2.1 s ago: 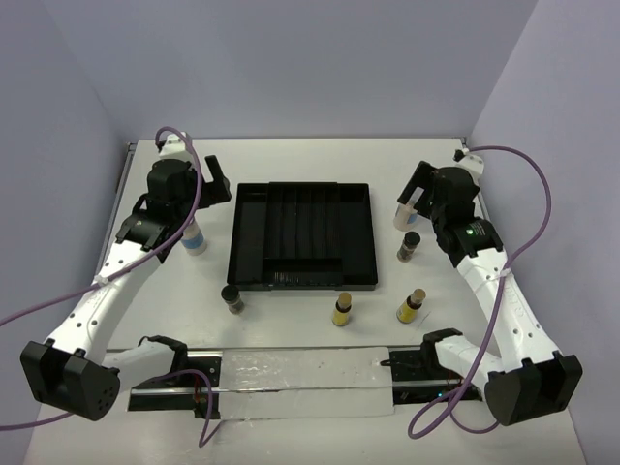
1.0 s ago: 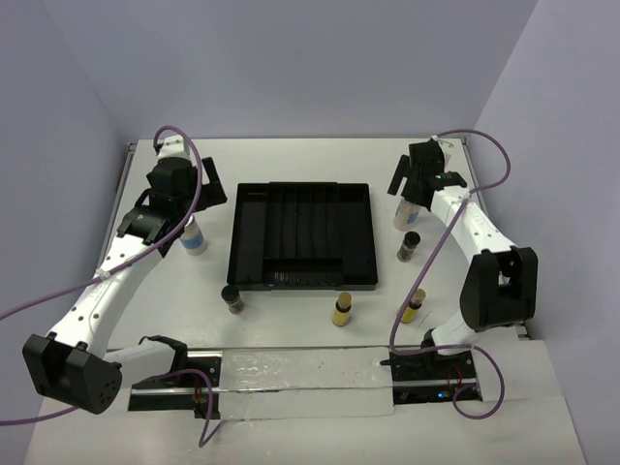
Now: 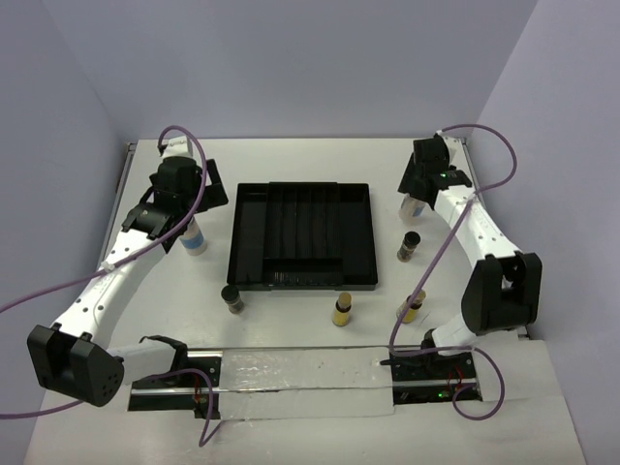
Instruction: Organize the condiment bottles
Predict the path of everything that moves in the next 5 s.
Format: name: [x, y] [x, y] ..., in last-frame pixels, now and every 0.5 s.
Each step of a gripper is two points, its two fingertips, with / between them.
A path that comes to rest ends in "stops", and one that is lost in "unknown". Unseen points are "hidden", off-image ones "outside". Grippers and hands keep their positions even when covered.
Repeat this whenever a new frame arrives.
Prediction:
white shaker with blue label: [414, 203] [376, 169] [359, 184] [356, 194] stops
white shaker with blue label: [191, 235] [191, 235] [191, 235] [191, 235] [191, 235] [190, 237] [183, 242] stops
robot's left gripper: [186, 198]/[221, 190] [182, 199]/[217, 190] [178, 202]/[213, 192] [177, 203]/[212, 193] [177, 211]/[211, 200] [167, 221]/[198, 208] [167, 218]/[198, 203] [163, 218]/[195, 203] [151, 231]/[182, 213] [157, 238]/[184, 220] [162, 236]/[181, 224]
robot's right gripper: [408, 188]/[430, 196] [371, 143]/[396, 147] [351, 172]/[374, 174] [346, 184]/[370, 186] [343, 174]/[375, 177] [352, 150]/[387, 156] [352, 157]/[387, 163] [351, 160]/[386, 166] stops

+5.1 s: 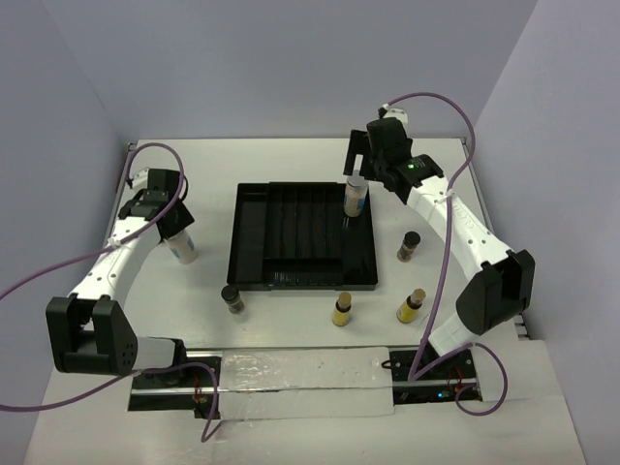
white shaker with blue label: [179, 242] [222, 197] [306, 197] [350, 209] [357, 215] stops
black-capped spice jar: [409, 246] [409, 246] [409, 246] [409, 246] [409, 246] [409, 246] [409, 246] [409, 246] [409, 246] [400, 244] [351, 231]
robot's left gripper: [162, 236]/[182, 224] [198, 188]/[222, 182] [295, 176]/[318, 180] [346, 190]/[368, 199] [357, 197]/[377, 206] [349, 203]/[377, 216] [331, 181]/[364, 193] [281, 185]/[316, 189] [277, 187]/[313, 190] [276, 187]/[312, 189] [200, 185]/[233, 174]
robot's right gripper: [350, 165]/[384, 170] [351, 165]/[386, 170] [392, 162]/[426, 175] [424, 175]/[456, 195] [434, 180]/[464, 203] [426, 204]/[455, 224] [414, 225]/[441, 241] [405, 234]/[430, 246] [406, 235]/[423, 243] [409, 233]/[424, 240] [382, 190]/[400, 192]

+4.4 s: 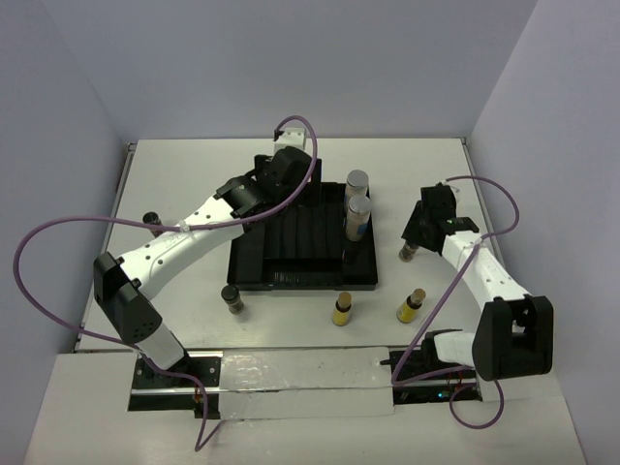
black-capped spice jar: [410, 247] [361, 234] [312, 223] [280, 245] [263, 252] [248, 246] [243, 226] [250, 218] [248, 226] stops
robot's left gripper: [277, 187]/[313, 190] [225, 186]/[258, 179] [166, 189]/[198, 171] [168, 197]/[199, 179] [168, 200]/[199, 182] [164, 200]/[195, 182] [159, 201]/[190, 183] [158, 202]/[189, 183] [158, 202]/[189, 184] [144, 210]/[174, 191] [139, 225]/[165, 204]
robot's right gripper: [408, 236]/[422, 242] [406, 195]/[423, 200] [311, 215]/[328, 211] [272, 234]/[288, 228] [262, 257]/[277, 249] [240, 241]/[255, 234] [233, 223]/[248, 218] [239, 213]/[253, 209] [238, 222]/[254, 216] [228, 209]/[260, 198] [237, 171]/[273, 160]

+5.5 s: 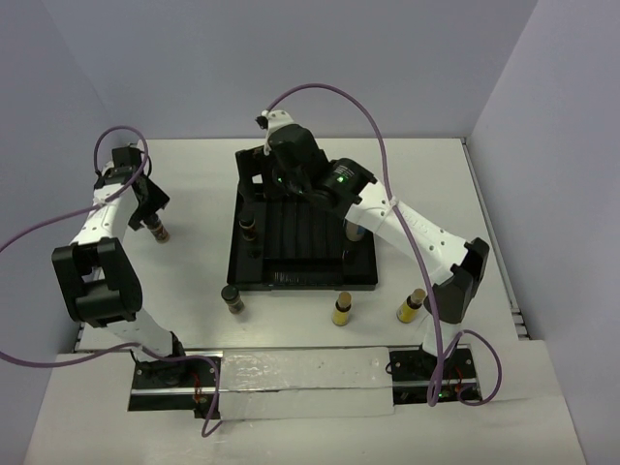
black-capped spice jar: [156, 227] [156, 227] [178, 204] [224, 169] [249, 194] [251, 202] stops
robot's left gripper: [143, 225]/[162, 208] [148, 225]/[159, 215] [161, 205]/[174, 196] [222, 161]/[237, 157] [242, 189]/[257, 187] [247, 198]/[261, 196] [240, 199]/[269, 196] [206, 211]/[241, 202] [214, 286]/[248, 275] [220, 299]/[245, 290] [220, 301]/[243, 293]
robot's right gripper: [239, 188]/[274, 176] [241, 188]/[276, 176] [261, 186]/[298, 176] [342, 179]/[381, 180] [361, 195]/[400, 197] [364, 202]/[403, 205] [365, 204]/[403, 207] [362, 204]/[400, 207] [358, 208]/[396, 211] stops

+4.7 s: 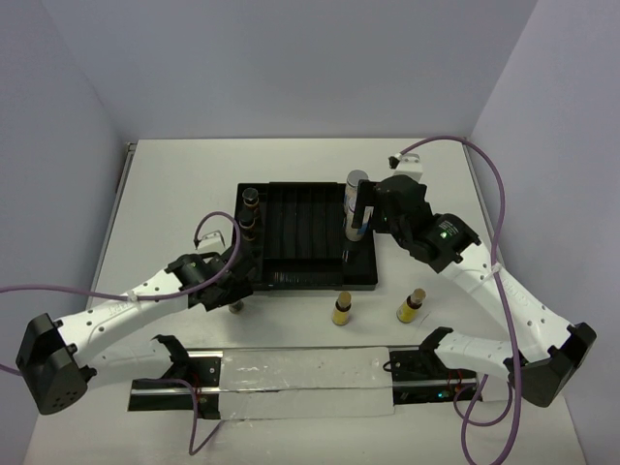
black-capped spice jar: [232, 298] [232, 298] [242, 269] [245, 260] stops
yellow-label sauce bottle: [342, 309] [342, 309] [342, 309] [342, 309] [342, 309] [342, 309] [342, 309] [341, 308] [333, 289] [304, 267] [283, 265]
robot's left gripper: [220, 300]/[244, 291] [223, 298]/[238, 293] [231, 268]/[248, 263] [237, 251]/[253, 248] [239, 257]/[255, 254] [231, 257]/[260, 251] [223, 234]/[256, 226] [211, 228]/[246, 218] [210, 228]/[244, 218] [187, 223]/[221, 205] [173, 227]/[207, 208]
robot's right gripper: [357, 210]/[394, 213] [357, 212]/[394, 214] [357, 212]/[394, 214] [361, 215]/[398, 218] [350, 228]/[387, 227] [329, 277]/[362, 266] [333, 297]/[363, 287] [338, 299]/[353, 293] [336, 279]/[348, 274] [295, 250]/[307, 244] [273, 248]/[284, 242]

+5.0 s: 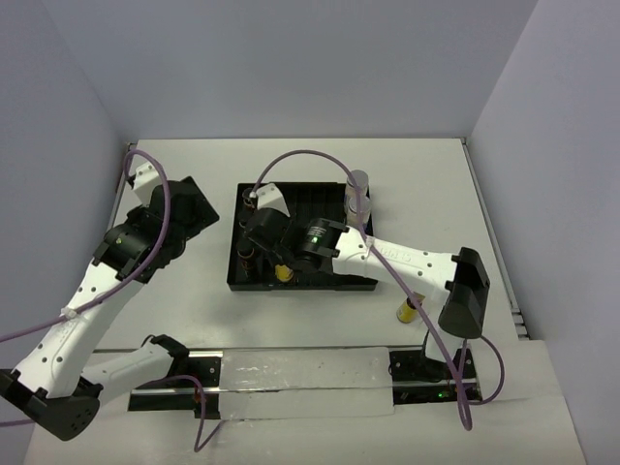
yellow-label sauce bottle: [411, 306] [411, 306] [411, 306] [411, 306] [411, 306] [411, 306] [408, 305] [404, 279] [376, 253] [332, 251] [321, 256]
robot's right gripper: [273, 248]/[284, 242] [272, 256]/[283, 251] [261, 256]/[294, 242] [340, 204]/[379, 207] [401, 267]/[432, 281] [406, 282]/[429, 294] [409, 289]/[424, 297] [413, 281]/[425, 287] [379, 216]/[393, 218] [325, 232]/[338, 230] [315, 240]/[327, 238]

